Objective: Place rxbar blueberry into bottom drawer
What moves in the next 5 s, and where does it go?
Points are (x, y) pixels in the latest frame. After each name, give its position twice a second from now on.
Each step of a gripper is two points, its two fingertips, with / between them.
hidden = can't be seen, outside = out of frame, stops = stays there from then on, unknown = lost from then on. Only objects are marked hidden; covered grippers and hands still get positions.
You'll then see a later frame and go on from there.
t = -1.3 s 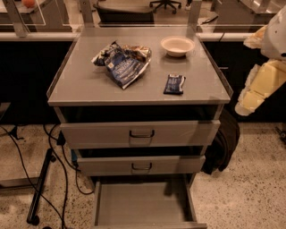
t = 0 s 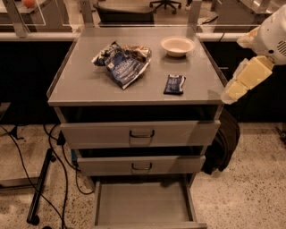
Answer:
robot gripper with yellow fingers: (227, 99)/(239, 42) (221, 95)/(233, 39) (214, 92)/(227, 36) (206, 90)/(219, 35) (196, 90)/(206, 38) (187, 91)/(195, 41) (187, 91)/(196, 44) (187, 91)/(195, 48) (184, 92)/(191, 51) (178, 92)/(184, 54) (178, 93)/(184, 55)

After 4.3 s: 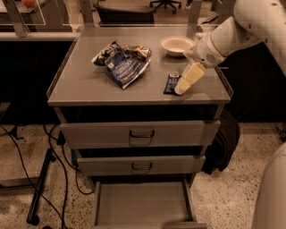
robot gripper with yellow fingers: (178, 92)/(185, 53) (178, 93)/(184, 55) (177, 94)/(184, 57) (176, 96)/(183, 60) (176, 97)/(182, 63) (175, 99)/(181, 65) (174, 99)/(181, 67) (174, 99)/(179, 69) (174, 98)/(178, 71) (174, 96)/(177, 72) (173, 92)/(175, 72)

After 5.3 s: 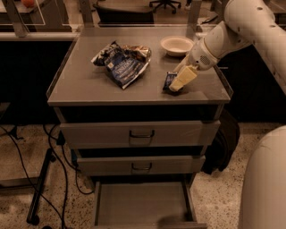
blue rxbar snack bar: (173, 82) (174, 78) (174, 75) (175, 71) (178, 77) (181, 83) stops
robot gripper with yellow fingers: (172, 89)/(174, 72) (173, 85)/(175, 68) (173, 82)/(175, 65) (174, 79)/(176, 61) (175, 81)/(181, 53) (176, 85)/(186, 47) (176, 85)/(186, 47) (178, 86)/(187, 53) (179, 89)/(188, 59) (179, 93)/(189, 63) (179, 93)/(189, 63)

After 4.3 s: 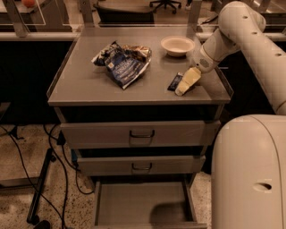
blue rxbar snack bar: (181, 83) (181, 83) (181, 83) (181, 83) (181, 80) (185, 76) (194, 74) (201, 76) (202, 82) (203, 86) (211, 90)
robot gripper with yellow fingers: (179, 93)/(189, 63) (179, 93)/(189, 63) (179, 92)/(188, 63) (179, 92)/(187, 65) (179, 87)/(185, 67) (183, 81)/(187, 67) (193, 80)/(196, 64) (201, 83)/(203, 65) (201, 90)/(203, 71) (203, 95)/(205, 75) (212, 101)/(211, 79)

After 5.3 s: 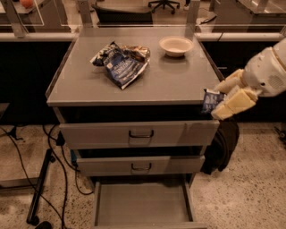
blue rxbar snack bar: (214, 102) (210, 130) (210, 134) (203, 154) (195, 174) (194, 179) (189, 188) (181, 197) (175, 204) (174, 205) (169, 206)
robot gripper with yellow fingers: (215, 115)/(215, 89) (211, 143)/(211, 116) (210, 147)/(210, 120) (203, 166)/(204, 140) (195, 186)/(195, 161) (194, 191)/(194, 166) (190, 199)/(191, 176) (182, 208)/(183, 185) (176, 215)/(176, 193) (174, 215)/(175, 194) (169, 216)/(170, 195)

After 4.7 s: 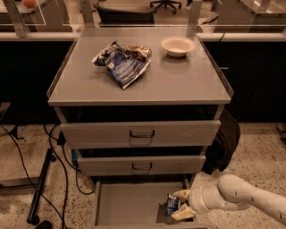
blue rxbar snack bar: (173, 206) (167, 205) (165, 205) (166, 202) (166, 201) (165, 201) (164, 202) (160, 203) (157, 206) (155, 207) (155, 208)
robot gripper with yellow fingers: (173, 216)/(174, 195) (167, 216)/(168, 195) (164, 216)/(167, 195) (164, 212)/(167, 192) (164, 211)/(167, 192) (164, 211)/(167, 192) (162, 210)/(165, 192) (160, 211)/(162, 193) (157, 213)/(160, 196) (155, 215)/(157, 197) (155, 215)/(157, 197)

